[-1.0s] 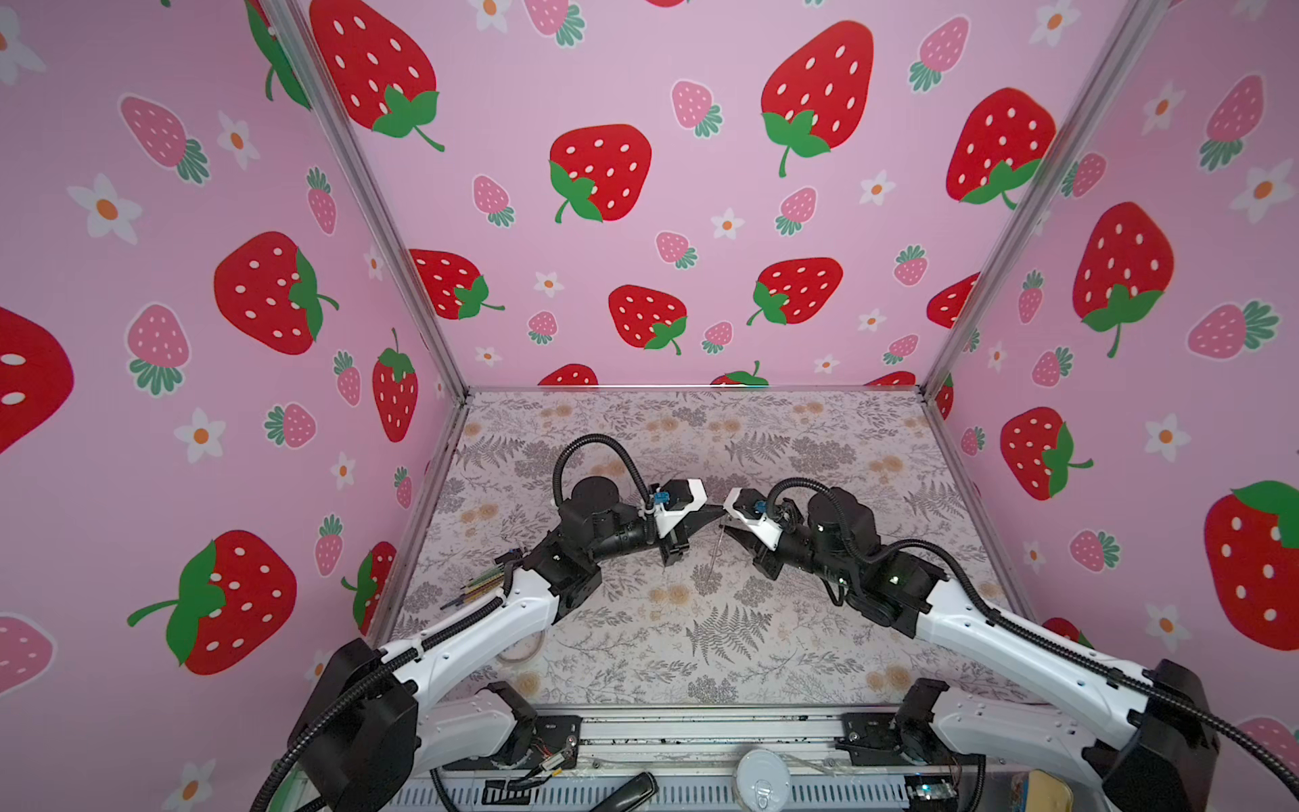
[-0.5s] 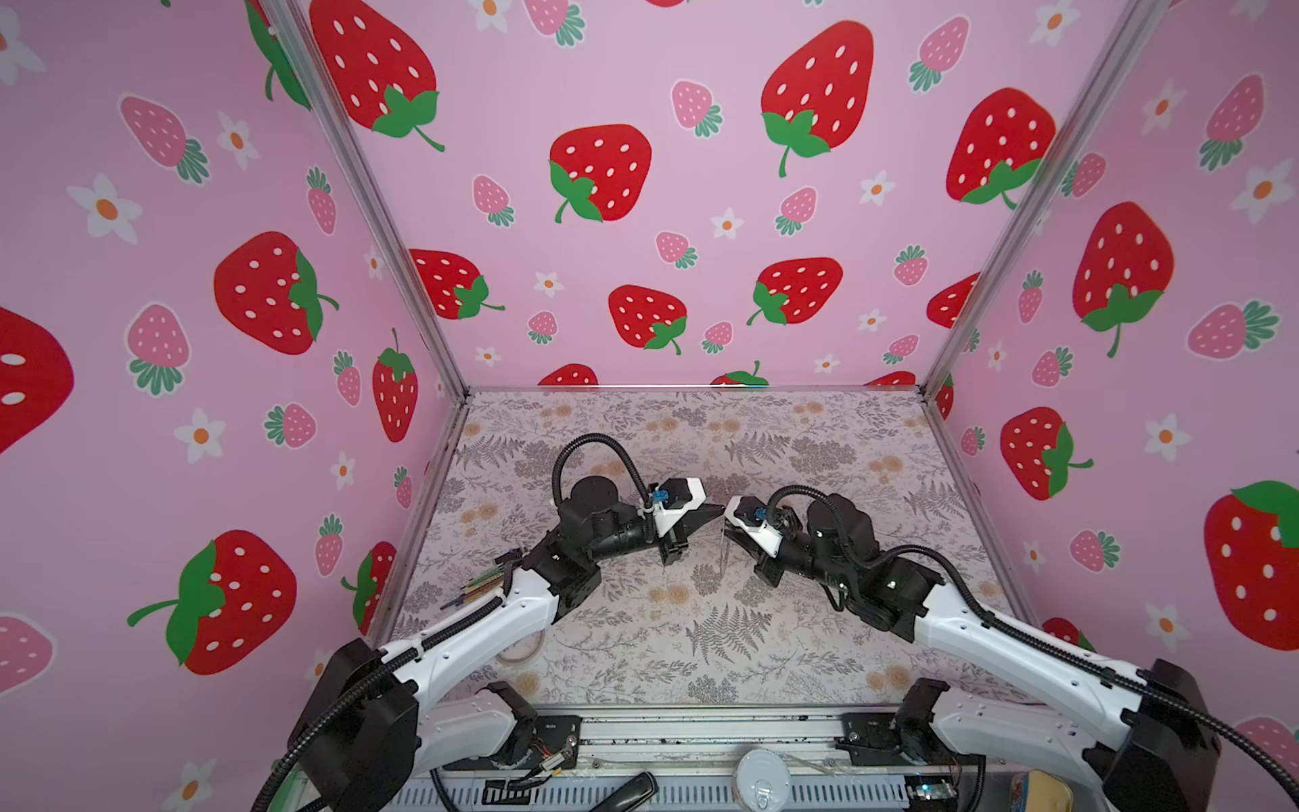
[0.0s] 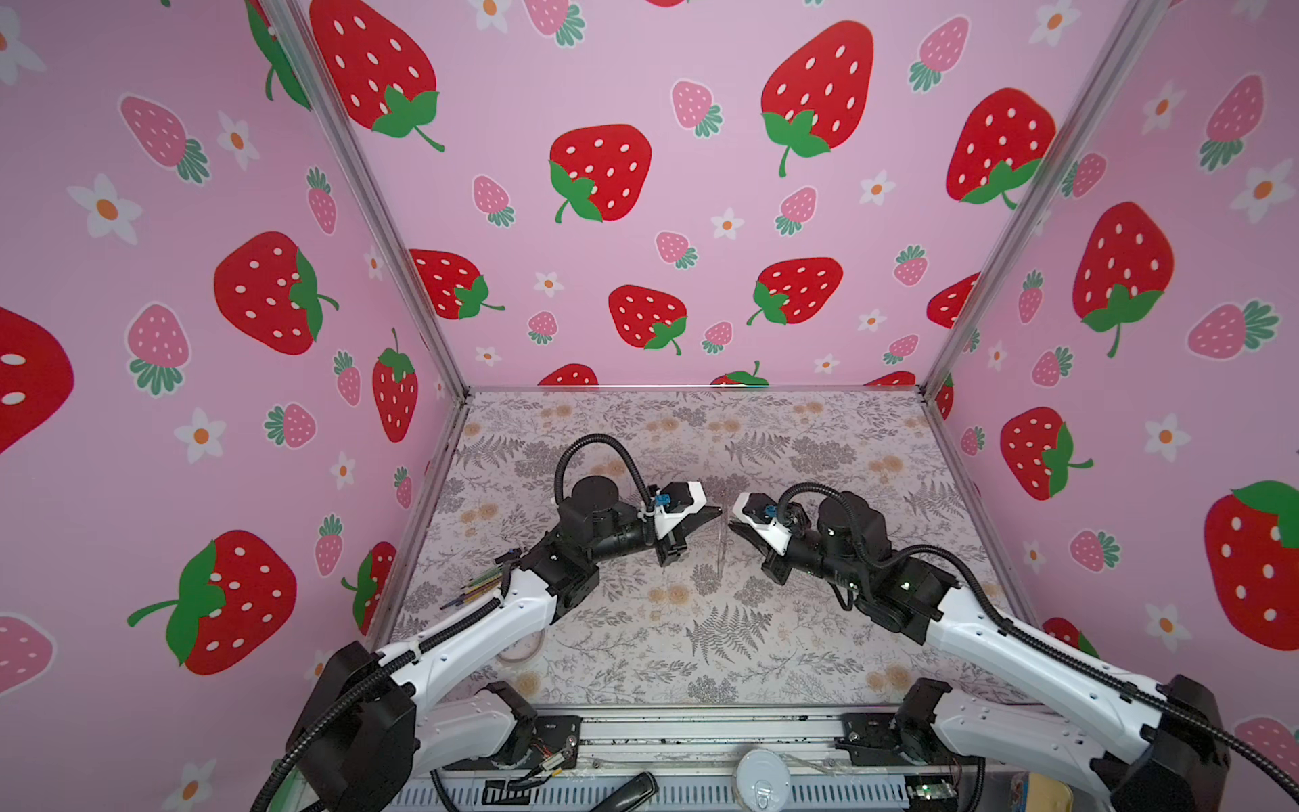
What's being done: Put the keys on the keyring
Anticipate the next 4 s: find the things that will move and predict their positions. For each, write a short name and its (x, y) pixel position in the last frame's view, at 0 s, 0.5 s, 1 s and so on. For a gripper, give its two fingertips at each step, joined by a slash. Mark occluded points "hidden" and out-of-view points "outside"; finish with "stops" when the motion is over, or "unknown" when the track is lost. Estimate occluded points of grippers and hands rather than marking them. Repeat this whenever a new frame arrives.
large flat metal keyring: (721, 544) (719, 546) (694, 530) (658, 514) (692, 516) (718, 523) (726, 528) stops
robot's left gripper: (719, 510)/(719, 511) (716, 517)/(717, 518) (650, 459)/(679, 493) (572, 453)/(623, 473) (579, 469)/(627, 487) (579, 473)/(626, 492) (569, 480)/(619, 497) (526, 526)/(576, 530) (524, 510)/(571, 511)
robot's right gripper: (731, 525)/(733, 522) (728, 515)/(729, 512) (706, 513)/(708, 511) (674, 502)/(675, 500) (744, 534)/(745, 532) (770, 547)/(771, 545) (790, 570)/(805, 539) (842, 521)/(889, 510) (837, 503)/(885, 494)

